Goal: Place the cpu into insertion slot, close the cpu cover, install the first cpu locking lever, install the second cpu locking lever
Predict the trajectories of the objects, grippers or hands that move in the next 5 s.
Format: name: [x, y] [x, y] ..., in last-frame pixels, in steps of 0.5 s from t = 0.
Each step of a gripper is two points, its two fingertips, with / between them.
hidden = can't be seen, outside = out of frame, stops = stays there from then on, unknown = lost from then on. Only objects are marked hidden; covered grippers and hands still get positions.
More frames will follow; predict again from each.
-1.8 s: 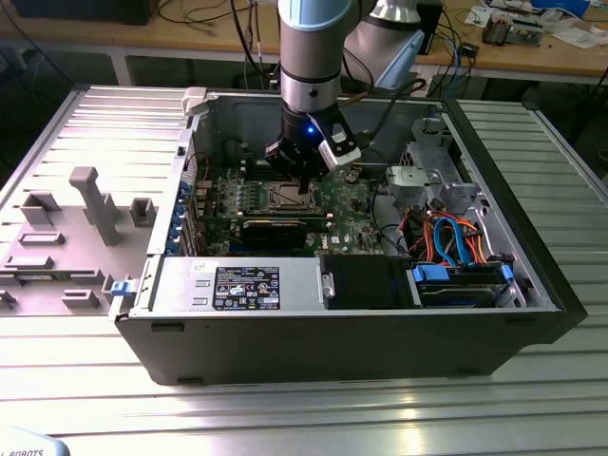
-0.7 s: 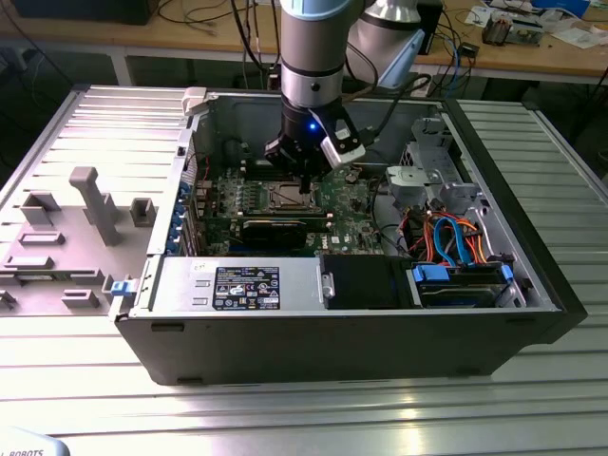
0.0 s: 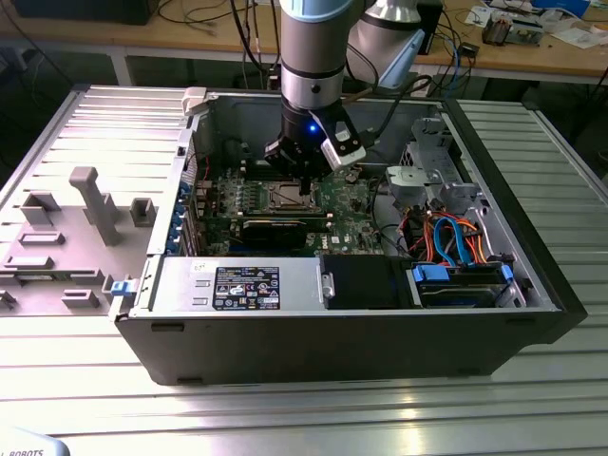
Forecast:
gripper: [305, 192]/[305, 192] [305, 192]/[305, 192] [305, 192]/[304, 192] [301, 192]/[301, 192] [301, 192]/[301, 192] [301, 192]/[301, 192] [298, 192]/[298, 192] [295, 193]/[295, 193] stops

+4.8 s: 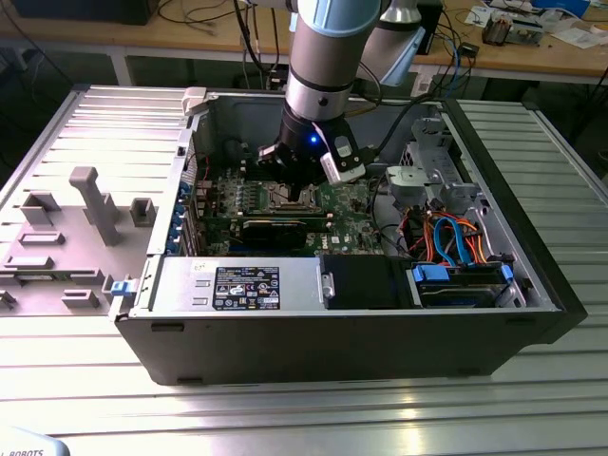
gripper: [294, 198]/[294, 198] [294, 198]/[294, 198] [294, 198]/[293, 198] [293, 198]/[293, 198] [293, 198]/[293, 198] [293, 199]/[292, 199] [288, 199]/[288, 199] [286, 200]/[286, 200] [283, 203]/[282, 203] [280, 206]/[279, 206] [278, 209]/[277, 209]

